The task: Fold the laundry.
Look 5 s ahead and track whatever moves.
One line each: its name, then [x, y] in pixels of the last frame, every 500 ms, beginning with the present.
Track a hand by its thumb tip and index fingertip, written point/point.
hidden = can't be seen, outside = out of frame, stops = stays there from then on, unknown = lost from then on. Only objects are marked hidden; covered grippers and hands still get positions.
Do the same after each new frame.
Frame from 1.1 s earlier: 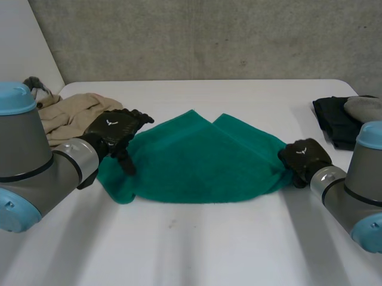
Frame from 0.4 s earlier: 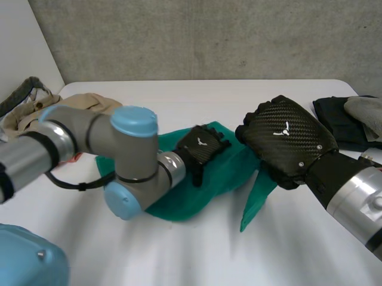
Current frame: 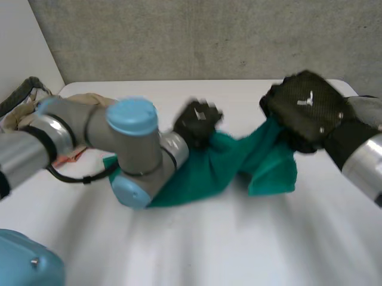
green towel: [206, 166] [170, 83] [179, 180] [176, 181] [192, 172] [250, 140] [248, 152] [246, 165] [238, 155] [217, 102] [202, 88]
left robot hand: [209, 140]/[220, 123] [155, 83]/[161, 64] [134, 200]/[147, 138] [117, 199]/[134, 166] [108, 172]/[117, 151] [83, 99]/[91, 81] [124, 131]/[134, 114] [166, 163]/[176, 146] [158, 152]/[164, 138] [98, 68]/[99, 58] [93, 56]/[96, 48]
right robot hand: [278, 128]/[267, 115] [267, 62]/[259, 46] [261, 165]/[251, 153] [265, 167]/[255, 156] [280, 146]/[269, 136] [318, 85]/[304, 73] [315, 114]/[301, 103] [311, 143]/[298, 132] [315, 143]/[303, 131] [319, 83]/[308, 69] [295, 78]/[285, 61]

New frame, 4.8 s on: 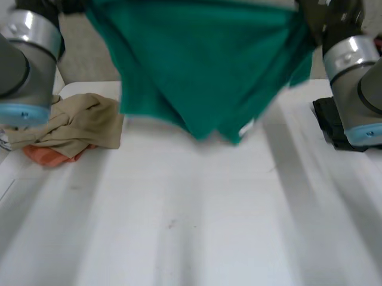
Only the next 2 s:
green towel: [203, 63] [202, 125] [210, 142] [208, 142] [204, 138]
left robot hand: [84, 8]/[87, 2] [107, 126]/[109, 116] [95, 118]/[95, 108] [96, 114]/[97, 103] [91, 114]/[92, 102]
right robot hand: [312, 36]/[302, 17] [270, 141]/[260, 129] [289, 171]/[279, 124] [289, 188]/[279, 161] [285, 169]/[281, 159]

